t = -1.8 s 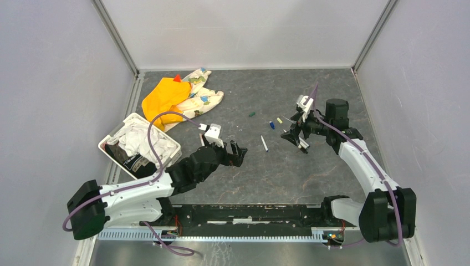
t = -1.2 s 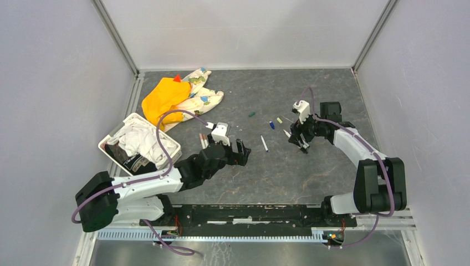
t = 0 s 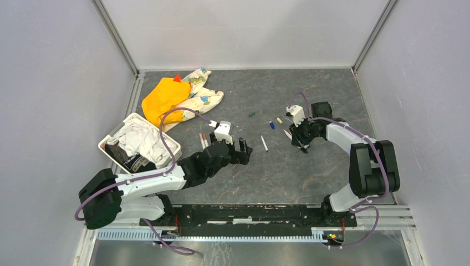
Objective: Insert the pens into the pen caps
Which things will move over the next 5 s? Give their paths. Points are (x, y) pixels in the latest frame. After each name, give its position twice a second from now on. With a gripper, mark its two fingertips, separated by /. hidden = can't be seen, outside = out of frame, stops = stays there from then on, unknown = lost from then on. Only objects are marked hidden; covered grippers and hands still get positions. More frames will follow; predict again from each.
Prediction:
white pen with pale tip: (291, 137) (290, 138) (288, 139) (279, 137) (270, 135) (269, 137) (269, 137) (270, 137) (271, 137) (272, 136) (276, 134)
robot's left gripper: (232, 144)/(251, 148) (232, 144)/(251, 148) (233, 144)/(251, 148) (242, 146)/(257, 149) (251, 141)/(262, 142) (265, 131)/(272, 132) (271, 132)/(272, 132) (275, 132)/(275, 132) (276, 132)/(276, 132) (276, 132)/(277, 132) (264, 130)/(270, 131)
robot's right gripper: (292, 143)/(296, 140) (294, 143)/(296, 141) (293, 144)/(295, 142) (288, 141)/(288, 141) (275, 139)/(275, 138) (272, 141)/(272, 141) (272, 143)/(272, 141) (269, 147)/(269, 144) stops

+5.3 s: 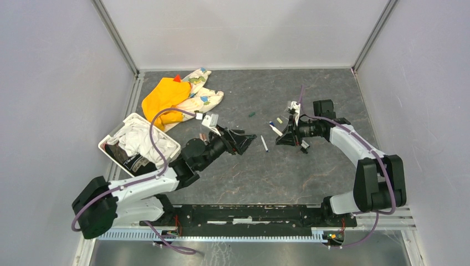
white pen with pale tip: (278, 132) (282, 119) (286, 107) (284, 107) (283, 109) (279, 111) (269, 117) (255, 127) (266, 125) (288, 119) (288, 120)
pale yellow pen cap: (279, 120) (279, 120) (279, 120) (279, 120) (279, 120) (277, 122) (268, 127) (256, 134) (253, 135) stops
blue pen cap: (272, 125) (272, 125) (272, 125) (272, 125) (272, 125) (271, 125) (266, 128) (253, 133) stops
white pen with blue end: (264, 143) (264, 143) (264, 143) (264, 143) (264, 143) (264, 143) (264, 143) (260, 146) (253, 153) (248, 159) (247, 160)
robot's left gripper: (245, 131)/(255, 134) (230, 137)/(243, 142) (222, 136)/(239, 141) (219, 133)/(237, 137) (217, 134)/(235, 137) (217, 136)/(235, 139) (217, 136)/(236, 139) (218, 137)/(236, 140) (226, 142)/(242, 145) (238, 151)/(241, 152) (244, 149)/(247, 150)
robot's right gripper: (276, 142)/(276, 140) (285, 124)/(286, 123) (289, 111)/(290, 109) (287, 113)/(288, 112) (284, 115)/(286, 114) (281, 119)/(282, 118) (271, 126)/(272, 125) (255, 139)/(255, 137) (265, 126)/(266, 124) (286, 128)/(287, 127) (286, 129)/(287, 128)

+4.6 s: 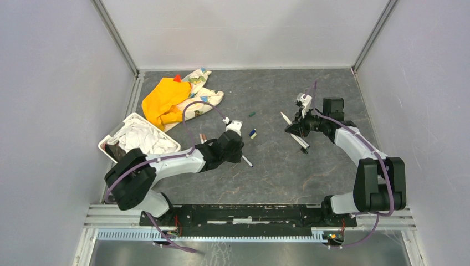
white pen with pale tip: (288, 120) (289, 120) (291, 120) (292, 120) (292, 120) (292, 120) (292, 120) (292, 120) (294, 120) (292, 126) (284, 144)
robot's left gripper: (238, 153)/(241, 153) (245, 147)/(251, 149) (255, 136)/(259, 138) (255, 136)/(259, 138) (255, 136)/(259, 138) (254, 135)/(258, 137) (253, 135)/(256, 137) (253, 136)/(255, 138) (253, 138)/(253, 138) (251, 149)/(251, 149) (255, 154)/(255, 154)
robot's right gripper: (285, 129)/(286, 128) (286, 129)/(287, 128) (289, 129)/(290, 127) (290, 129)/(291, 128) (290, 129)/(291, 128) (290, 129)/(291, 128) (290, 129)/(291, 128) (290, 129)/(290, 128) (291, 129)/(292, 128) (293, 135)/(294, 133) (283, 153)/(283, 151)

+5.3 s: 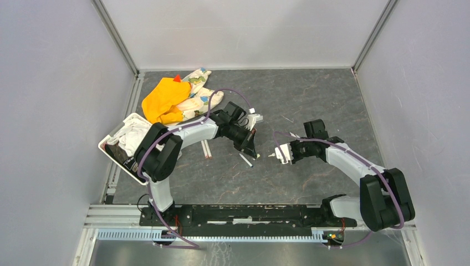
white pen with pale tip: (279, 154) (275, 154) (273, 155) (272, 156) (272, 156) (273, 156) (275, 153) (282, 147) (289, 143) stops
pale yellow pen cap: (258, 156) (259, 157) (260, 158) (260, 159) (260, 160) (261, 173) (262, 195) (263, 204) hidden hidden hidden
robot's left gripper: (256, 157)/(256, 157) (258, 159)/(258, 159) (258, 159)/(258, 159) (258, 160)/(258, 160) (258, 160)/(258, 160) (259, 161)/(259, 161) (240, 146)/(242, 147) (255, 176)/(260, 189) (255, 194)/(255, 210) (264, 198)/(264, 204) (264, 199)/(264, 201)
robot's right gripper: (280, 153)/(280, 151) (278, 152)/(277, 150) (275, 153)/(275, 151) (274, 154)/(274, 152) (272, 155)/(272, 153) (271, 157)/(270, 155) (275, 154)/(275, 152) (285, 146)/(285, 144) (289, 144)/(289, 142) stops

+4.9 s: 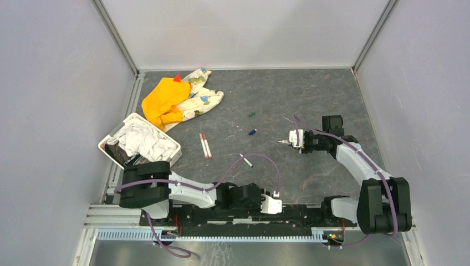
white pen with pale tip: (289, 143) (289, 143) (289, 145) (289, 147) (287, 150) (287, 150) (285, 151) (280, 157) (275, 161) (269, 163) (266, 163)
white pen with blue end: (247, 160) (247, 160) hidden hidden hidden hidden hidden hidden hidden (227, 147) (227, 147)
robot's left gripper: (265, 199)/(264, 203) (263, 197)/(263, 198) (254, 164)/(254, 165) (258, 160)/(259, 162) (256, 161)/(257, 162) (254, 162)/(255, 164) (253, 163)/(254, 164) (250, 166)/(250, 167) (252, 165)/(252, 165) stops
robot's right gripper: (289, 144)/(289, 142) (289, 143)/(289, 141) (287, 146)/(287, 144) (286, 150)/(286, 147) (288, 152)/(288, 150) (288, 152)/(288, 150) (286, 153)/(286, 151) (282, 156)/(282, 154) (276, 160)/(276, 158) (273, 158)/(272, 156) (270, 158)/(270, 157)

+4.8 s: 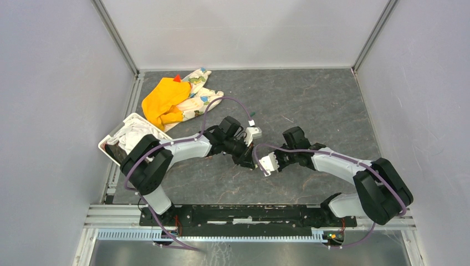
white pen with pale tip: (267, 163) (265, 164) (264, 165) (263, 165) (262, 166) (267, 152) (273, 131) (274, 126) (271, 128) stops
pale yellow pen cap: (254, 166) (254, 167) hidden hidden (253, 168) (258, 151) (266, 125) (268, 118) (266, 120) stops
robot's left gripper: (254, 167)/(254, 167) (254, 167)/(254, 168) (254, 167)/(254, 167) (255, 167)/(256, 167) (255, 161)/(256, 162) (250, 138)/(254, 143) (242, 112)/(253, 127) (253, 111)/(259, 127) (263, 110)/(265, 125) (266, 114)/(267, 125) (268, 117)/(268, 119)
robot's right gripper: (271, 158)/(270, 156) (270, 160)/(269, 158) (269, 160)/(268, 159) (267, 162)/(266, 160) (265, 164)/(265, 163) (266, 161)/(265, 159) (267, 137)/(267, 135) (267, 135)/(267, 133) (263, 140)/(263, 139) stops

